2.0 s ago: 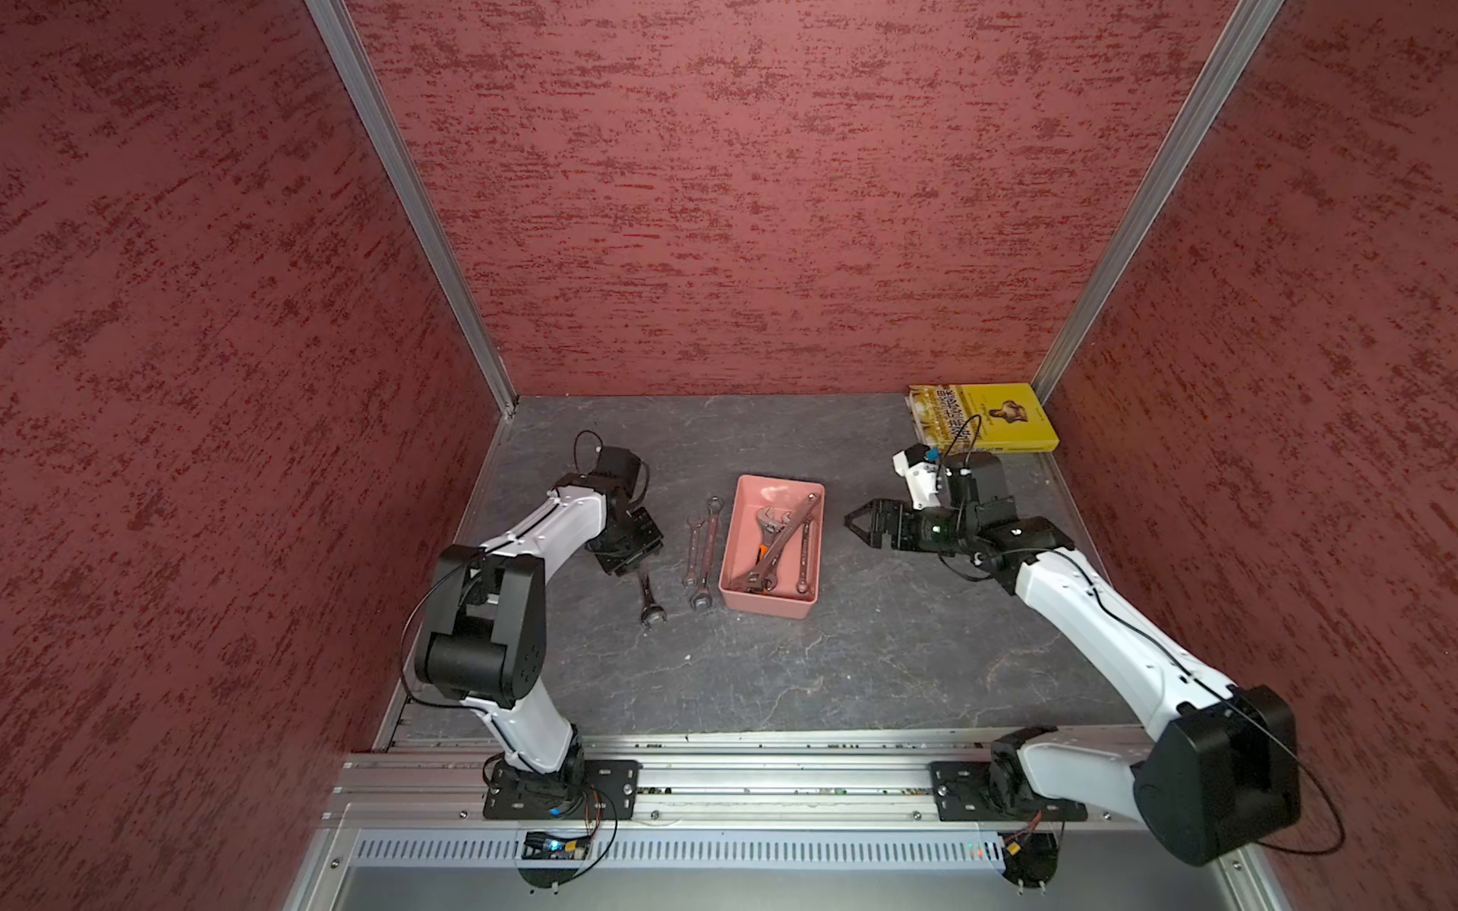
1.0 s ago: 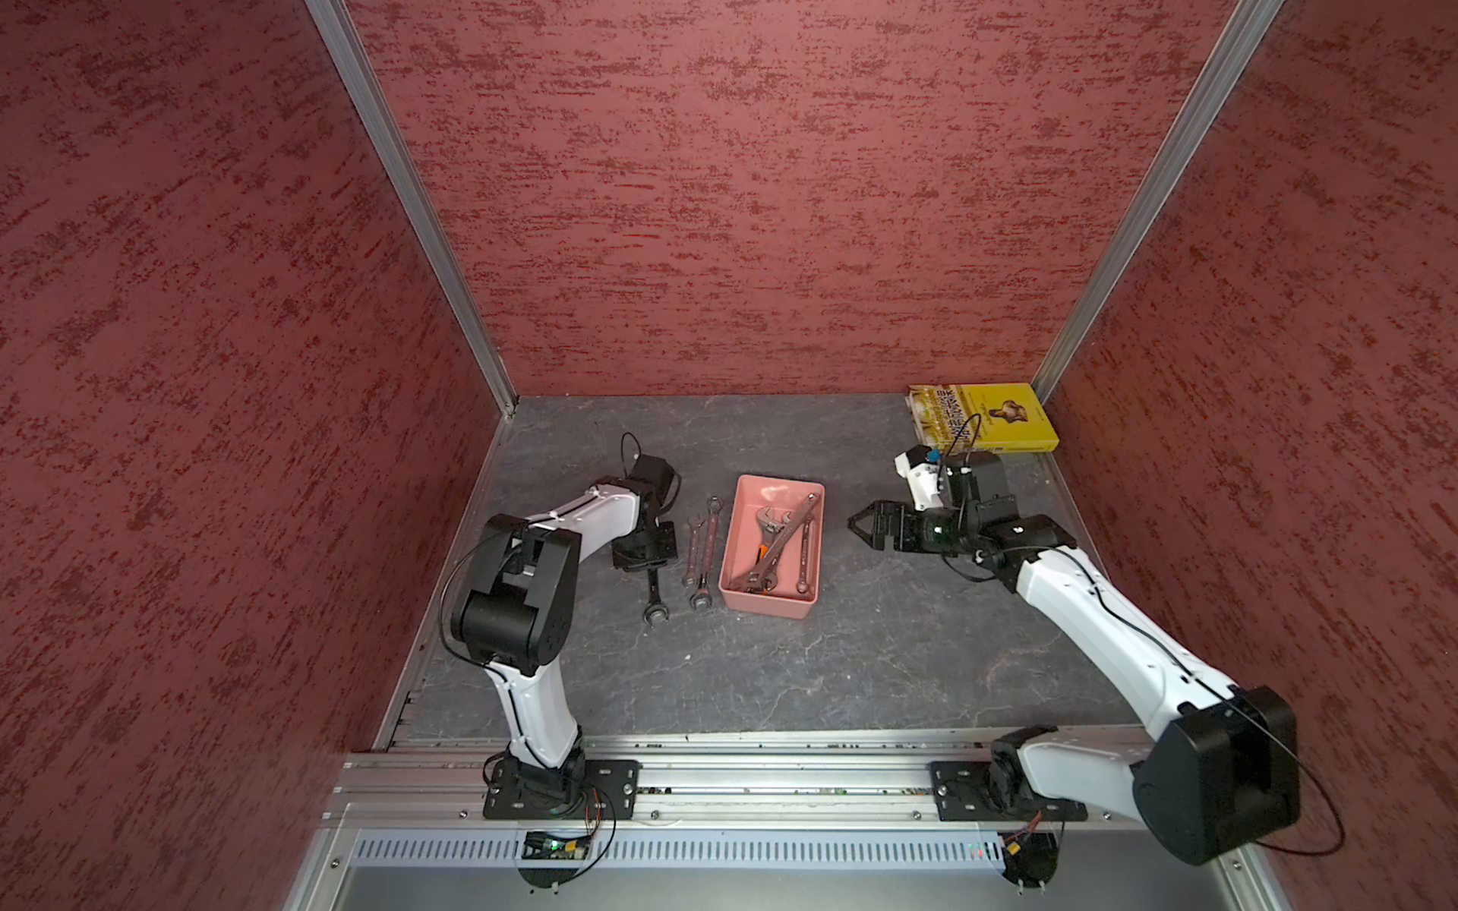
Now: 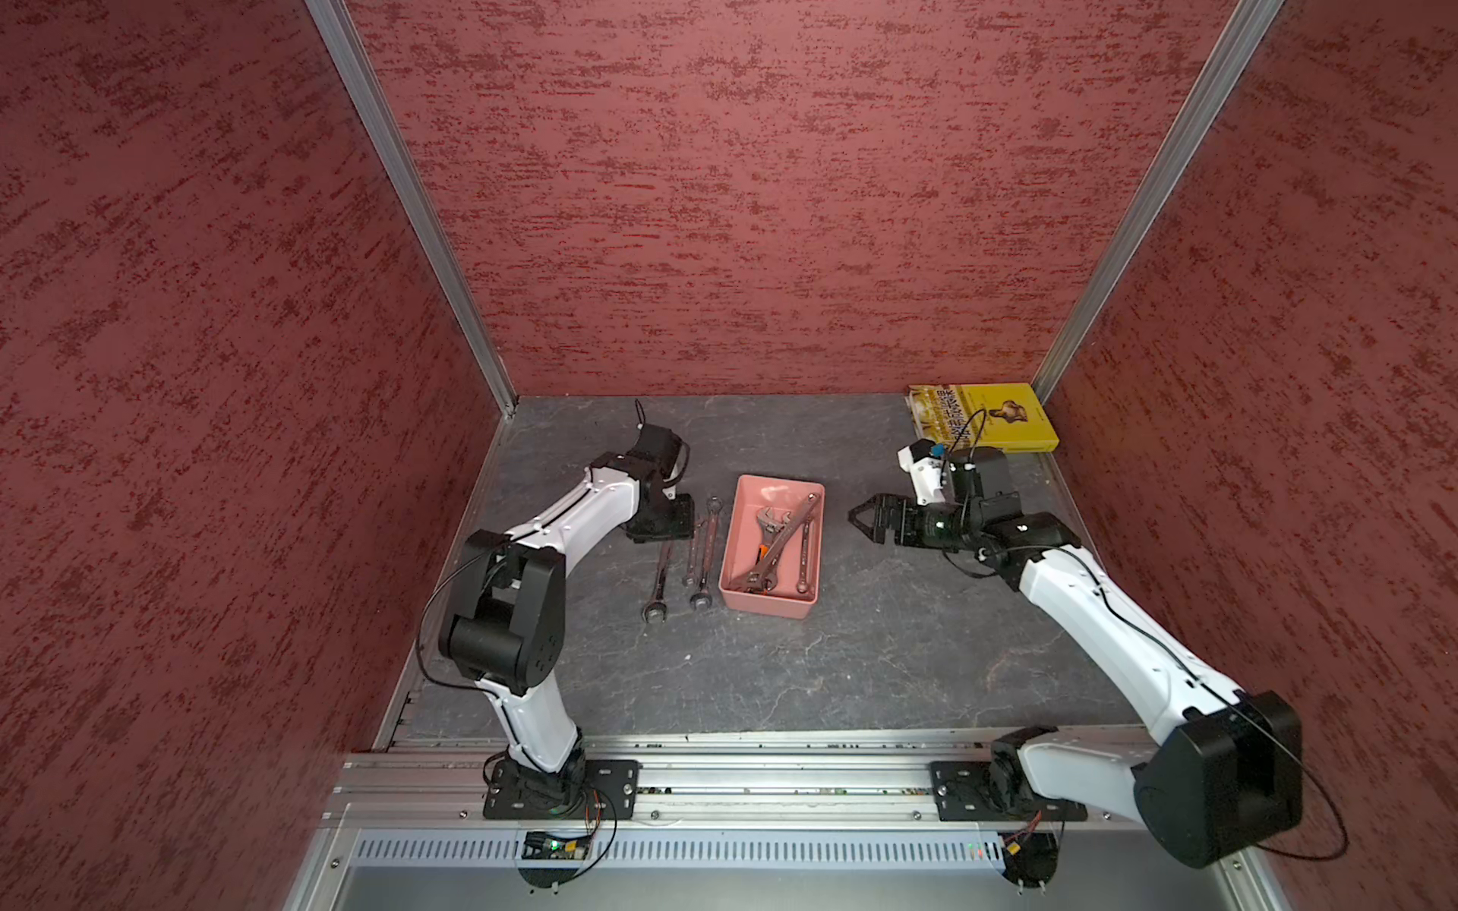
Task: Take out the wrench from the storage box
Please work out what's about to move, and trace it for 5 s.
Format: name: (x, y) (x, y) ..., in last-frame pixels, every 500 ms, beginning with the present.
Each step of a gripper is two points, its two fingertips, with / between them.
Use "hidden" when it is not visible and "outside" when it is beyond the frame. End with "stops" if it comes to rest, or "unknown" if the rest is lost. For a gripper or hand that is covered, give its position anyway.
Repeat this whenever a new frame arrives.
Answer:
large steel adjustable wrench: (774, 544) (774, 544) (774, 544) (774, 544) (773, 544) (790, 536) (855, 515) (862, 535) (845, 549) stops
robot's left gripper: (661, 535)/(691, 532) (689, 542)/(723, 529) (712, 557)/(743, 538) (706, 557)/(743, 533) (703, 572)/(741, 546) (703, 572)/(741, 545) (703, 562)/(740, 535) (699, 555)/(739, 528) stops
robot's right gripper: (849, 516)/(891, 521) (801, 510)/(845, 523) (757, 531)/(792, 547) (768, 542)/(789, 554) (771, 538)/(773, 540) (778, 520)/(780, 521) (855, 486)/(858, 487) (858, 540)/(861, 540) (841, 541)/(844, 542) (837, 537)/(847, 540) (847, 522)/(867, 527)

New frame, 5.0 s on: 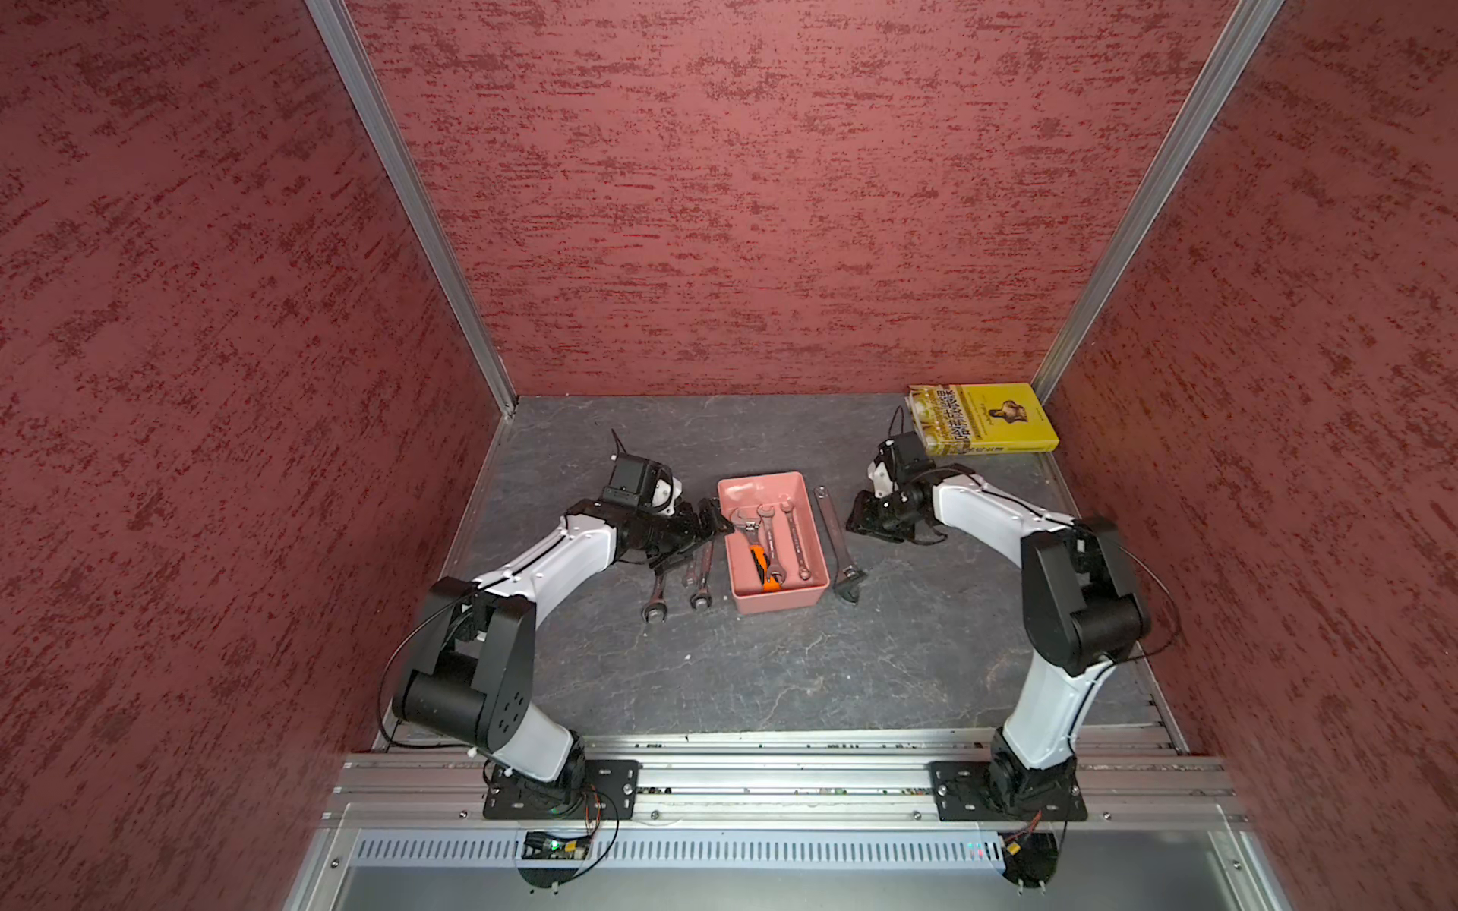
orange-handled adjustable wrench: (761, 556) (761, 556) (761, 556) (761, 556) (763, 556) (764, 549) (781, 540) (861, 528) (884, 541) stops
robot's right gripper: (847, 526)/(866, 531) (752, 519)/(778, 517) (745, 553)/(766, 550) (751, 553)/(771, 549) (756, 556)/(771, 553) (758, 553)/(769, 551) (763, 527)/(775, 525) (848, 513)/(861, 512) (885, 543)/(897, 543) (874, 546)/(887, 546) (839, 490)/(860, 491)

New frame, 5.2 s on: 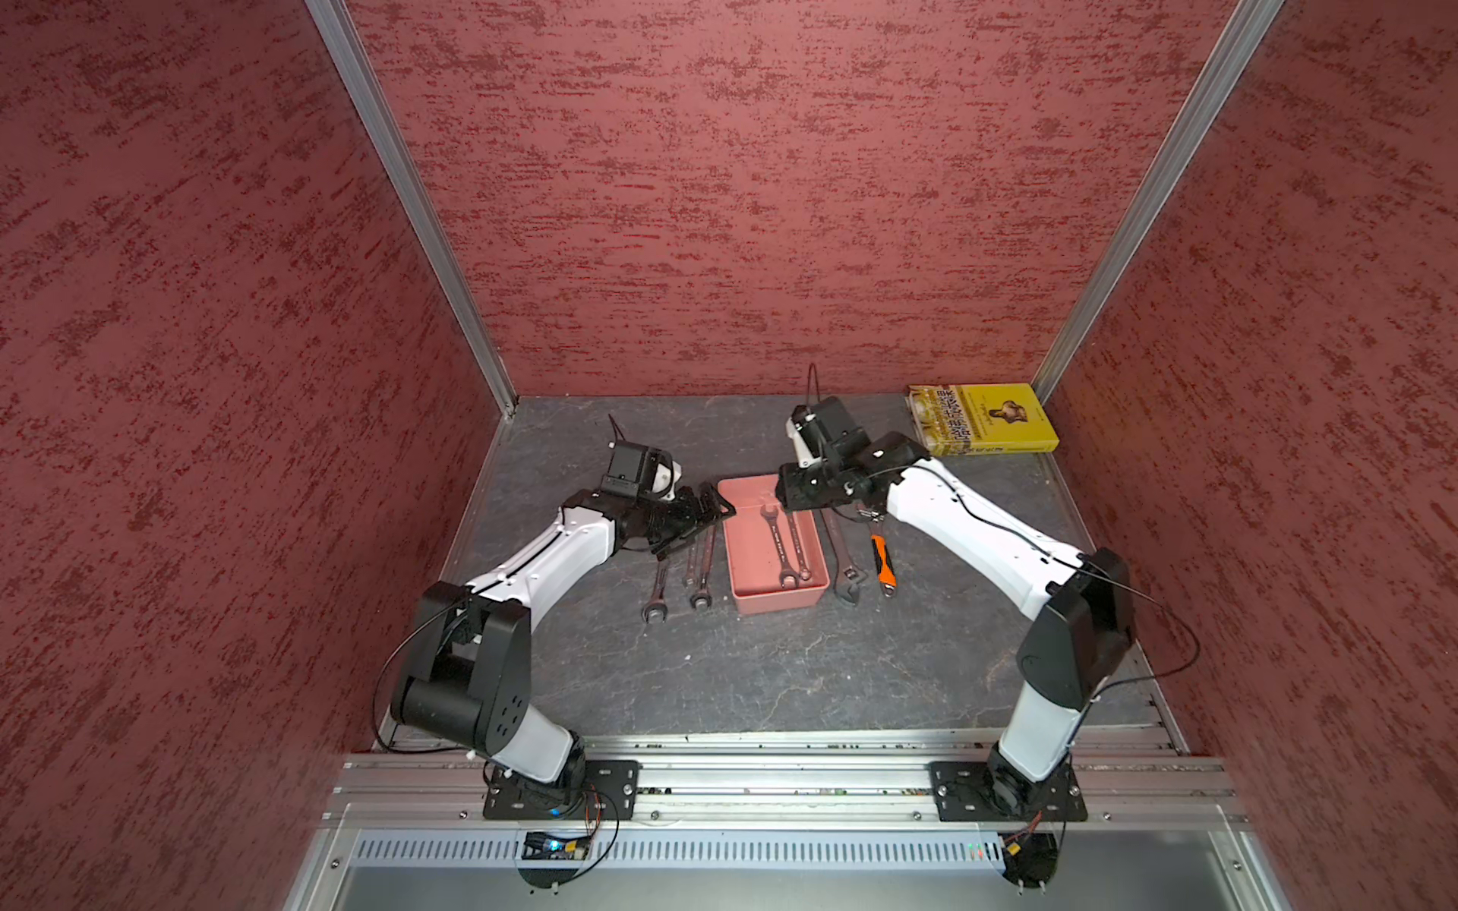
robot's right gripper: (780, 492)/(803, 491) (765, 547)/(785, 544) (774, 549)/(791, 546) (772, 550)/(785, 548) (773, 547)/(779, 546) (775, 539)/(777, 538) (768, 536)/(785, 535) (771, 543)/(786, 542) (770, 534)/(782, 533) (772, 531)/(778, 531) (777, 505)/(777, 505)

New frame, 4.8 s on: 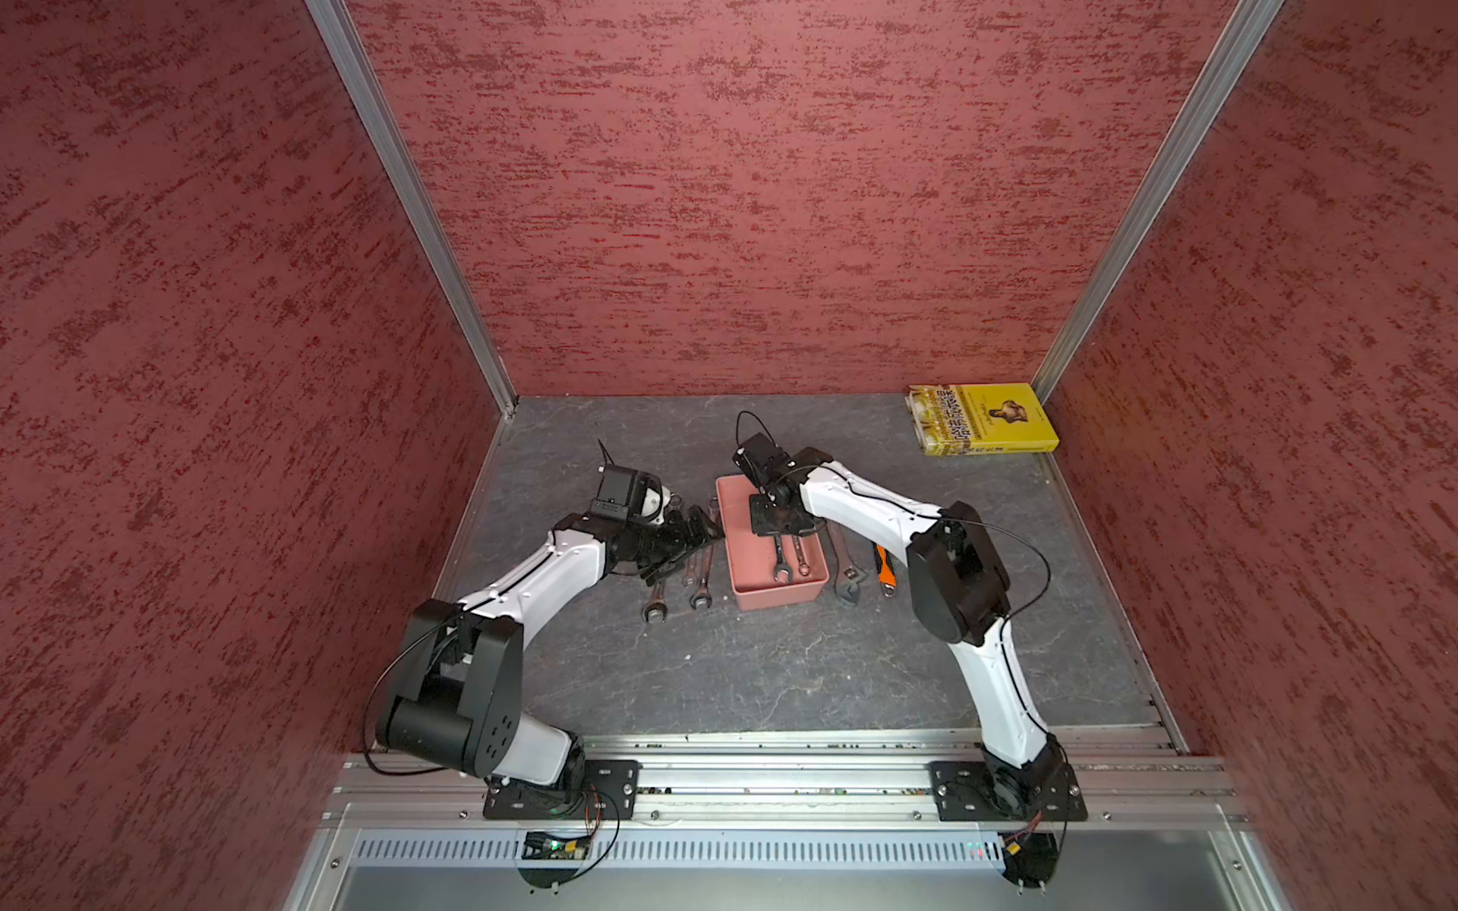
medium silver open-end wrench: (777, 540) (772, 544) (772, 544) (772, 544) (771, 544) (772, 540) (763, 542) (769, 542) (768, 542) (770, 537) (779, 510)
robot's right gripper: (776, 523)/(782, 522) (775, 502)/(778, 502) (765, 529)/(781, 529) (764, 522)/(778, 522) (769, 520)/(775, 520) (770, 509)/(777, 509) (771, 494)/(771, 494) (760, 544)/(778, 542) (764, 549)/(770, 548) (768, 543)/(774, 542) (780, 509)/(787, 508)

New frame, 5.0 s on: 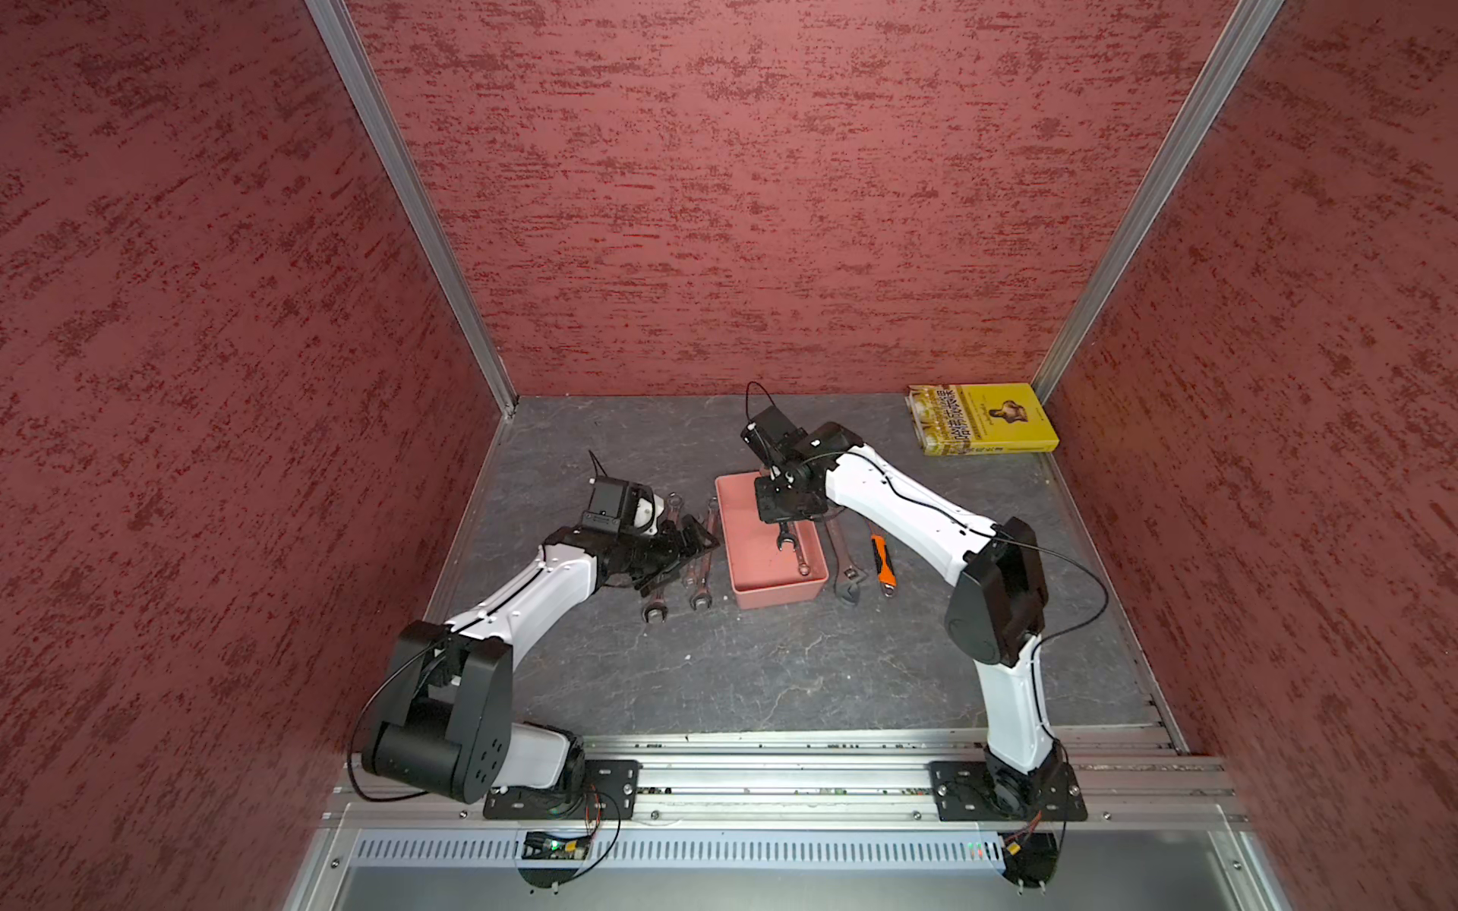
medium silver open-end wrench: (779, 510) (839, 526) (901, 547) (952, 567) (952, 567) (943, 558) (923, 551) (921, 553) hidden hidden hidden
robot's left gripper: (679, 574)/(718, 544) (689, 562)/(726, 533) (705, 550)/(742, 521) (710, 549)/(749, 521) (710, 551)/(749, 523) (707, 550)/(746, 521) (705, 550)/(743, 521) (702, 548)/(741, 519) (695, 547)/(733, 517) (689, 555)/(726, 525) (683, 566)/(721, 535)
robot's right gripper: (780, 509)/(787, 508) (874, 528)/(881, 528) (919, 543)/(919, 543) (926, 538)/(939, 539) (946, 552)/(960, 552) (936, 542)/(942, 543) (915, 534)/(923, 536) (860, 497)/(881, 498) (775, 521)/(799, 517) (782, 535)/(805, 529) (778, 538)/(800, 535)

